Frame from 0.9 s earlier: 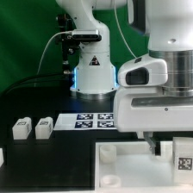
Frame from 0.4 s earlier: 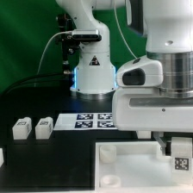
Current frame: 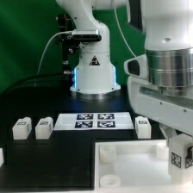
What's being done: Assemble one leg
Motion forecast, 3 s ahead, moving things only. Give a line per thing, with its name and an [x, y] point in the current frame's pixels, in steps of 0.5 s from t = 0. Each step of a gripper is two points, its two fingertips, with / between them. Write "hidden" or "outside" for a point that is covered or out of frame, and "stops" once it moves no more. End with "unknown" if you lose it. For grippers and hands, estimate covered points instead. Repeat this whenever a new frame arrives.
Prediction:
white table leg with tags: [182, 159] [183, 157] [179, 161] [179, 161] [179, 161] [181, 162] [183, 162]
white square tabletop: [144, 166] [144, 162] [139, 166] [139, 166] [139, 166] [142, 166] [144, 166]
robot gripper: [171, 148]/[191, 153] [180, 145]/[185, 156] [176, 142]/[188, 166] [168, 144]/[191, 161] [162, 150]/[191, 157] [165, 154]/[191, 157] [170, 152]/[191, 159]

